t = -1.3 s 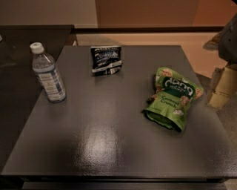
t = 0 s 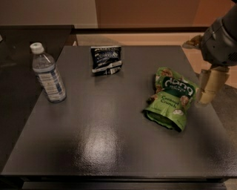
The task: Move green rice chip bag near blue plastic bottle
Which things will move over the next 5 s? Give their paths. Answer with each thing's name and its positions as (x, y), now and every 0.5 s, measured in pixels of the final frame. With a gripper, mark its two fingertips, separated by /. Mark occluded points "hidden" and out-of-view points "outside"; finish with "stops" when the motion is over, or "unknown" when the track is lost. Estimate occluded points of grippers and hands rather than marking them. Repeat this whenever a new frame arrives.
green rice chip bag: (173, 98) (173, 98) (173, 98) (173, 98) (173, 98) (173, 98) (173, 99) (173, 99) (171, 97) (160, 92) (144, 91)
robot gripper: (183, 46)/(199, 105) (170, 47)/(198, 102) (159, 55)/(201, 102) (151, 65)/(203, 105) (147, 75)/(202, 109) (146, 81)/(202, 113) (148, 91)/(195, 115) (151, 99)/(187, 115) (153, 97)/(181, 111) (143, 91)/(170, 107) (127, 88)/(153, 107)

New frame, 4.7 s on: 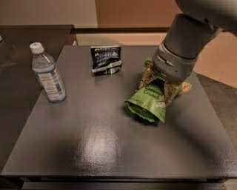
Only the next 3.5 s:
green rice chip bag: (156, 91) (137, 91) (119, 95) (104, 99) (94, 100) (86, 100) (82, 98) (80, 96)
robot gripper: (139, 89)/(166, 106) (120, 88)/(146, 107) (102, 91)/(127, 111) (86, 95)/(112, 114) (77, 96)/(102, 115) (68, 95)/(95, 116) (62, 87)/(96, 115) (58, 82)/(96, 115)

